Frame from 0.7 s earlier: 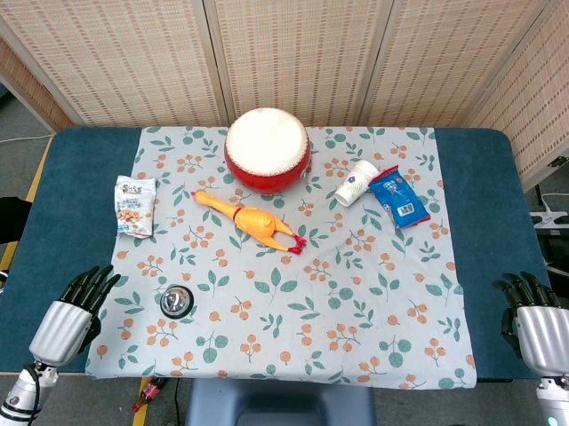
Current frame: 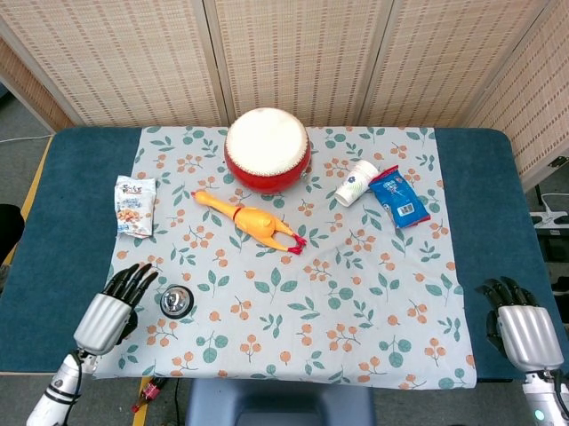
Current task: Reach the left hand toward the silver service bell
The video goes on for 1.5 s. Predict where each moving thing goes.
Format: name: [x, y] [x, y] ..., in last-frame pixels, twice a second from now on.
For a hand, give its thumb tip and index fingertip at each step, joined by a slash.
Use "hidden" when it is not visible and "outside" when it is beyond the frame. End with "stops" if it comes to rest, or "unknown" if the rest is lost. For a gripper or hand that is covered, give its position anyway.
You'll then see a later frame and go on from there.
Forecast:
left hand: [135, 312]/[158, 272] [175, 319]/[197, 282] [183, 323]/[203, 289] [171, 318]/[193, 280]

